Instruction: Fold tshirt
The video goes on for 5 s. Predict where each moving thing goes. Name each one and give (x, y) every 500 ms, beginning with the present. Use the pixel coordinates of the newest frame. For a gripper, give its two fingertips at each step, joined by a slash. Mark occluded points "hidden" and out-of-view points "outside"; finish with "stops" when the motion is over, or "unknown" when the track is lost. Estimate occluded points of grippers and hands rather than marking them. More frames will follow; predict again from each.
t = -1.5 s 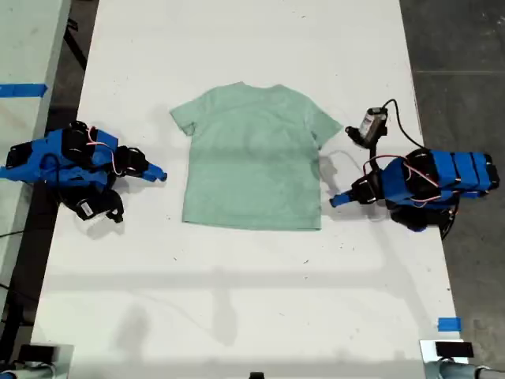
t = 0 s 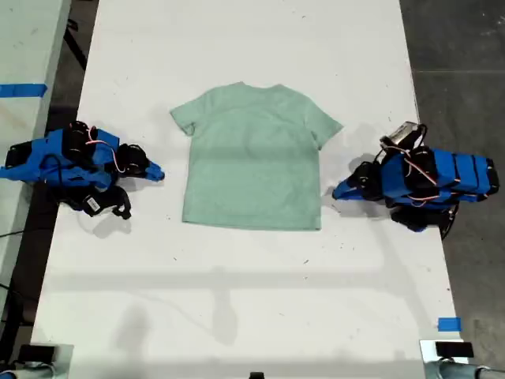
left gripper: (163, 175)/(160, 178) (157, 154)/(153, 157) (155, 120)/(152, 122) (157, 107)/(154, 110) (160, 101)/(157, 104) (163, 102)/(159, 105) (166, 105)/(162, 108) (168, 107)/(164, 109) (181, 108)/(171, 110) (197, 110)/(179, 111) (212, 111)/(187, 112)
right gripper: (333, 195)/(335, 198) (338, 167)/(341, 170) (345, 123)/(347, 126) (337, 116)/(348, 120) (325, 120)/(348, 126) (333, 124)/(347, 128) (332, 128)/(336, 128) (280, 129)/(284, 131) (274, 130)/(284, 133) (279, 130)/(297, 135) (284, 131)/(310, 137)

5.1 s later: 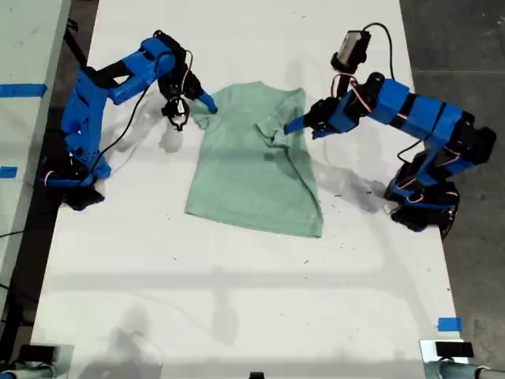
mint green t-shirt: (253, 160) (241, 152) (241, 152) (245, 156) (245, 156) (245, 156) (245, 156) (244, 156) (243, 156) (241, 156) (239, 156)
left gripper: (215, 111)/(189, 112) (192, 111)/(188, 112) (207, 89)/(203, 92) (256, 125)/(239, 126) (233, 142)/(212, 141) (211, 160)/(185, 157) (193, 174)/(163, 170) (192, 174)/(163, 171) (191, 175)/(163, 171) (189, 178)/(162, 173) (193, 180)/(167, 176)
right gripper: (285, 131)/(312, 137) (293, 136)/(320, 142) (297, 137)/(324, 144) (300, 140)/(327, 147) (298, 158)/(324, 162) (296, 175)/(322, 176) (293, 190)/(316, 188) (282, 190)/(296, 190) (270, 190)/(276, 192) (253, 191)/(273, 191) (251, 190)/(282, 189)

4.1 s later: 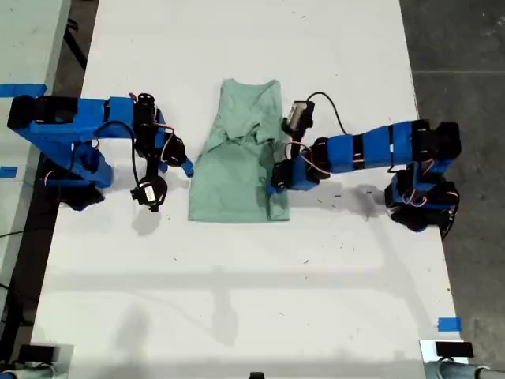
mint green t-shirt: (243, 156) (240, 156) (239, 156) (237, 156) (233, 156) (239, 155) (235, 155) stops
left gripper: (191, 175)/(163, 171) (189, 178)/(162, 174) (196, 180)/(170, 176) (203, 178)/(183, 176) (200, 170)/(194, 171) (241, 181)/(222, 179) (236, 174)/(207, 168) (200, 170)/(166, 165) (170, 174)/(134, 171) (155, 181)/(120, 180) (177, 185)/(141, 178)
right gripper: (268, 190)/(272, 192) (250, 191)/(273, 191) (255, 189)/(286, 189) (269, 188)/(299, 189) (270, 191)/(300, 192) (273, 191)/(303, 193) (276, 190)/(304, 192) (299, 182)/(325, 187) (318, 183)/(342, 190) (323, 191)/(347, 198) (296, 201)/(324, 202)

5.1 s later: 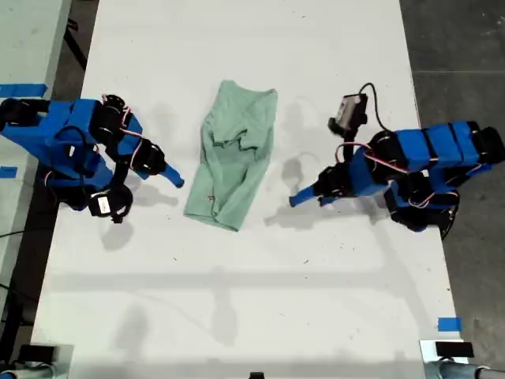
mint green t-shirt: (234, 156) (234, 156) (234, 156) (233, 155) (233, 154) (231, 172) (231, 181) (233, 173) (234, 151) (230, 146) (230, 147)
left gripper: (181, 186)/(145, 178) (207, 197)/(172, 186) (211, 193)/(183, 188) (198, 193)/(193, 193) (197, 194)/(193, 194) (208, 213)/(204, 213) (209, 220)/(206, 220) (210, 187)/(206, 189) (208, 129)/(204, 131) (201, 130)/(197, 131) (185, 146)/(181, 148)
right gripper: (290, 203)/(320, 203) (234, 220)/(261, 212) (230, 217)/(252, 211) (216, 214)/(239, 210) (230, 210)/(235, 211) (245, 223)/(249, 224) (250, 223)/(254, 224) (255, 191)/(259, 193) (257, 141)/(261, 143) (265, 146)/(269, 148) (289, 164)/(295, 167)

